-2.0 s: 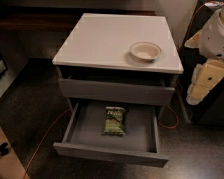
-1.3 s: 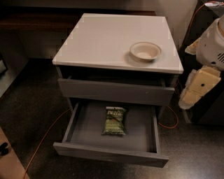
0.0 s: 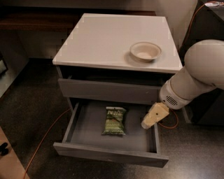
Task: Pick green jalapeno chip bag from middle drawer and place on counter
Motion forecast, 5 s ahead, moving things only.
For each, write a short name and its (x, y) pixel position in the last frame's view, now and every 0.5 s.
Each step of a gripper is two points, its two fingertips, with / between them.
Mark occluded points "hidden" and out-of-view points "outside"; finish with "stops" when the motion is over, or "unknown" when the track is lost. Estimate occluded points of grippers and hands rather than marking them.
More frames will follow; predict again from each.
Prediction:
robot gripper: (144, 127)/(149, 109) (140, 125)/(148, 109) (136, 123)/(147, 108) (129, 121)/(144, 107) (119, 120)/(138, 108) (111, 122)/(134, 111) (105, 126)/(131, 116) (102, 127)/(130, 119) (100, 128)/(127, 121) (100, 130)/(127, 122) (102, 130)/(126, 123)

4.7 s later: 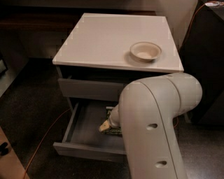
green jalapeno chip bag: (115, 121) (115, 121) (115, 121) (116, 120) (115, 118) (109, 117) (101, 116) (93, 111) (87, 99) (85, 84) (84, 78)
robot gripper: (100, 130)/(127, 123) (102, 130)/(126, 123) (106, 128)/(122, 123) (110, 126)/(118, 123) (112, 122)/(117, 121) (108, 123)/(113, 121) (103, 123)/(108, 121) (99, 120)/(103, 117) (97, 109)/(101, 107) (96, 93)/(100, 91) (95, 87)/(99, 85)

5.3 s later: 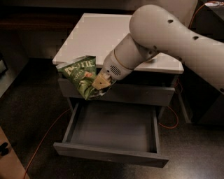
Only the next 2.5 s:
green jalapeno chip bag: (83, 77) (75, 63) (71, 50) (71, 46) (75, 43) (83, 44)
robot gripper: (93, 86)/(98, 84) (87, 71)/(91, 69) (82, 56)/(86, 54) (81, 52)/(85, 50) (82, 49)/(87, 47) (82, 49)/(93, 44)

